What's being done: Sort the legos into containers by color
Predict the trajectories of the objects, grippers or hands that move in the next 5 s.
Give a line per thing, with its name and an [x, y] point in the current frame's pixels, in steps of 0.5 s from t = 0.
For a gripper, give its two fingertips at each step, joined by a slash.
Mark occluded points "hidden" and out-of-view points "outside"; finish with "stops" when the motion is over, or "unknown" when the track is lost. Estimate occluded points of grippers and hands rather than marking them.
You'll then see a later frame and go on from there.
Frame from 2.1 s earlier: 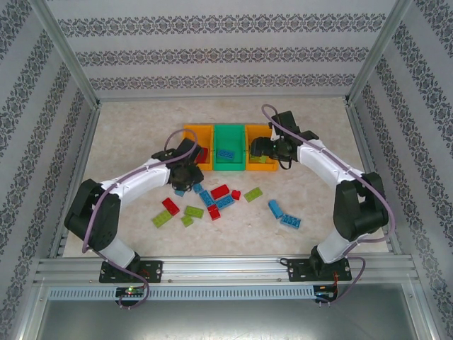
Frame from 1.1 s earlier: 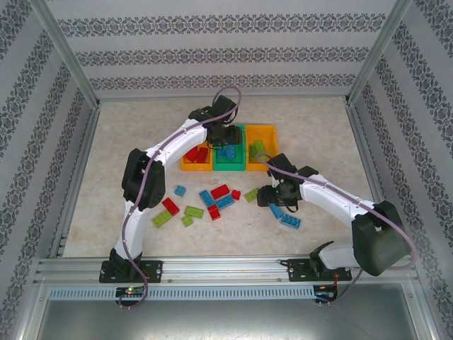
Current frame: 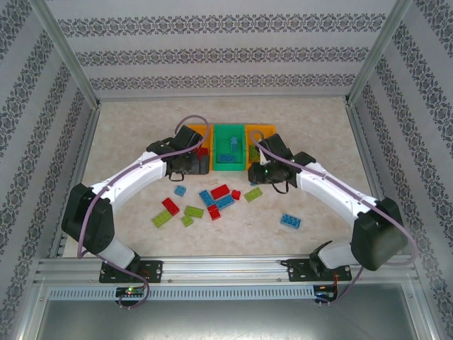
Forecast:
narrow blue brick: [255, 178] [230, 144] [226, 142] [226, 142] [225, 142] [225, 142] hidden hidden hidden hidden hidden
square blue brick: [180, 191] [180, 191] [180, 191] hidden hidden hidden hidden [230, 155] [233, 153] [235, 151] [236, 150]
large blue brick: [290, 221] [290, 221] [290, 221] [290, 221] [290, 221] [290, 221] [290, 221] [290, 221] [290, 221] [281, 207] [257, 170]
robot's left gripper: [177, 166]/[203, 166] [170, 183]/[195, 186] [170, 188]/[193, 193] [170, 189]/[188, 191] [179, 190]/[185, 191] [208, 145]/[214, 145] [223, 145]/[229, 145] [218, 146]/[238, 146] [210, 144]/[233, 146] [204, 146]/[227, 148] [189, 151]/[214, 153]
robot's right gripper: [252, 176]/[257, 176] [227, 142]/[231, 143] [222, 138]/[233, 140] [224, 139]/[238, 141] [246, 145]/[262, 149] [274, 189]/[293, 195] [282, 210]/[303, 219] [282, 218]/[304, 229] [279, 217]/[301, 226] [282, 217]/[298, 221] [259, 175]/[274, 179]

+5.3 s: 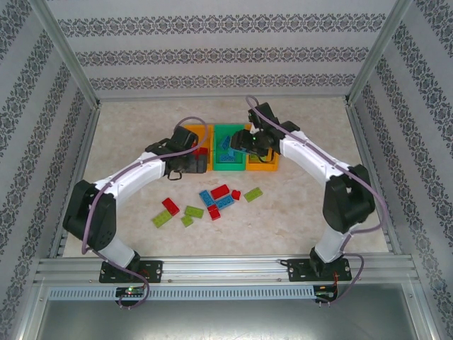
large blue brick: [243, 148] [235, 147] [228, 146] stops
long red brick: [171, 206] [171, 206] [171, 206] [171, 206] [171, 207] [175, 202] [184, 163] [196, 148] [200, 148] stops
robot's left gripper: [176, 163]/[201, 165] [161, 184]/[185, 181] [157, 199]/[182, 195] [159, 211]/[182, 203] [163, 212]/[180, 206] [172, 202]/[178, 200] [178, 168]/[184, 166] [195, 142]/[201, 141] [192, 144]/[210, 143] [188, 152]/[208, 151] [184, 154]/[205, 154]
robot's right gripper: [235, 146]/[249, 150] [221, 137]/[234, 142] [220, 137]/[236, 144] [219, 136]/[236, 143] [224, 135]/[241, 142] [240, 148]/[258, 153] [253, 177]/[273, 179] [254, 188]/[274, 196] [250, 191]/[268, 203] [245, 188]/[261, 199] [252, 195]/[263, 201]

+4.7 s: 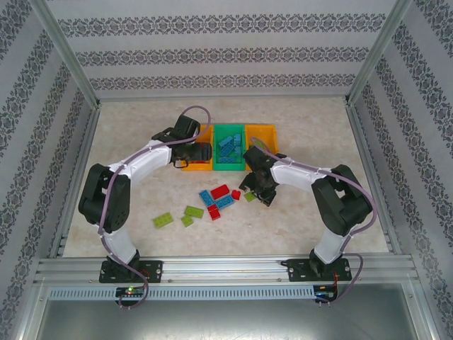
long lime green brick: [253, 194] [258, 197] [265, 171] [264, 160] [262, 149] stops
long lime green brick: [163, 220] [163, 220] [163, 220] [163, 220] [163, 220] [163, 220] [163, 220] hidden hidden hidden [262, 152]
robot's left gripper: [186, 154]/[206, 154] [182, 158]/[203, 158] [176, 160]/[198, 160] [165, 174]/[188, 172] [153, 198]/[178, 193] [150, 219]/[174, 209] [152, 226]/[172, 217] [154, 226]/[169, 219] [193, 177]/[208, 175] [253, 144]/[267, 144] [257, 145]/[271, 145]
robot's right gripper: [247, 191]/[262, 201] [257, 197]/[262, 200] [264, 169]/[270, 171] [263, 147]/[269, 148] [258, 150]/[278, 154] [259, 156]/[282, 160] [267, 155]/[290, 160] [277, 161]/[300, 167] [286, 175]/[308, 183] [289, 181]/[312, 190] [289, 187]/[311, 197]

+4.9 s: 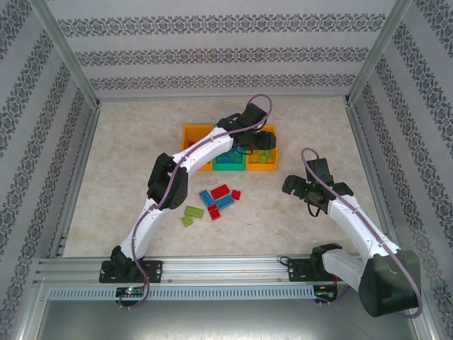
robot's left gripper: [257, 145]/[270, 145] [256, 145]/[273, 144] [252, 146]/[274, 145] [236, 137]/[260, 136] [195, 153]/[219, 150] [175, 157]/[198, 150] [173, 160]/[196, 152] [173, 160]/[196, 152] stops
robot's right gripper: [289, 186]/[311, 196] [289, 188]/[311, 197] [290, 188]/[312, 197] [255, 194]/[278, 192] [236, 196]/[252, 189] [233, 198]/[244, 191] [239, 194]/[246, 190] [234, 195]/[249, 189] [233, 193]/[249, 187] [231, 192]/[246, 188] [230, 192]/[243, 189]

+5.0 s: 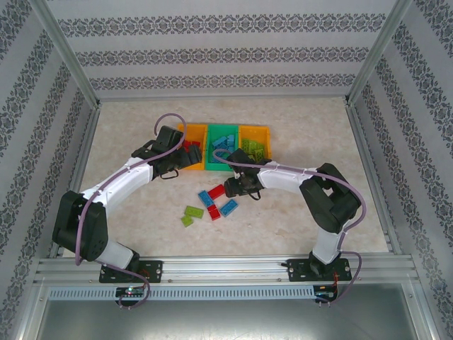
robot's left gripper: [173, 164]/[195, 156] [171, 165]/[194, 158] [170, 166]/[193, 158] [160, 169]/[183, 159] [150, 174]/[172, 162] [146, 179]/[168, 166] [153, 183]/[176, 174] [166, 213]/[191, 206] [174, 226]/[195, 217] [174, 229]/[193, 221] [174, 229]/[187, 224]
robot's right gripper: [230, 192]/[243, 189] [233, 190]/[243, 189] [233, 190]/[240, 189] [215, 185]/[222, 182] [191, 175]/[197, 173] [184, 152]/[192, 151] [182, 145]/[197, 145] [192, 148]/[209, 148] [209, 147]/[226, 148] [218, 148]/[235, 150] [221, 150]/[238, 152]

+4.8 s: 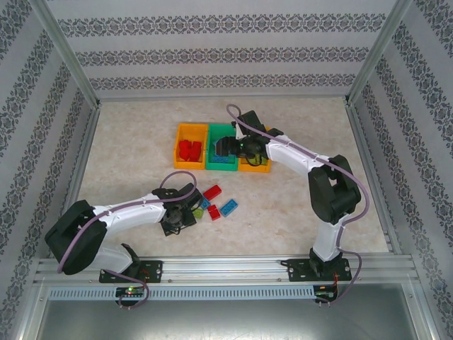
robot's left gripper: [174, 229]/[188, 223] [175, 228]/[183, 225] [183, 214]/[190, 212] [221, 184]/[229, 184] [256, 158]/[263, 158] [247, 154]/[269, 155] [242, 141]/[266, 141] [191, 151]/[214, 146] [171, 154]/[194, 147] [168, 160]/[191, 153] [166, 174]/[189, 168]
robot's right gripper: [220, 150]/[236, 152] [226, 152]/[243, 154] [246, 155]/[263, 158] [270, 163]/[287, 169] [274, 180]/[292, 186] [257, 193]/[276, 193] [227, 212]/[246, 200] [222, 217]/[239, 202] [223, 215]/[236, 203] [222, 200]/[233, 190] [213, 147]/[227, 144]

